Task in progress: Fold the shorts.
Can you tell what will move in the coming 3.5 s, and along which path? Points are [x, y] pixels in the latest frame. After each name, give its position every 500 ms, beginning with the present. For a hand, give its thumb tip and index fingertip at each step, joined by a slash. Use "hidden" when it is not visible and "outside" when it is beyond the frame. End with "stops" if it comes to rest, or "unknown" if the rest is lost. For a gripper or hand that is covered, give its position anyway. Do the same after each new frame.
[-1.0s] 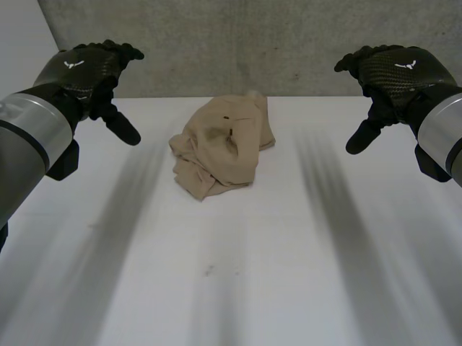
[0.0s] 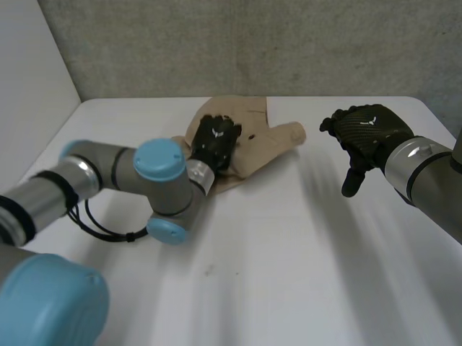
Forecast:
tan shorts: [235, 143] [223, 182] [212, 213] [210, 213] [212, 209] [209, 205] [215, 192] [208, 189]
left robot hand: [225, 169]/[239, 128] [195, 200]/[214, 135] [163, 242]/[183, 164] [139, 313]/[147, 255] [174, 309]/[179, 257] [207, 289]/[193, 234] [225, 247]/[201, 212] [126, 187]/[122, 173]
right robot hand: [347, 193]/[321, 129] [324, 238]/[296, 170] [300, 275]/[272, 209] [283, 267]/[263, 223] [285, 208]/[273, 182] [247, 164]/[237, 142] [252, 156]/[242, 135] [320, 156]/[313, 143]

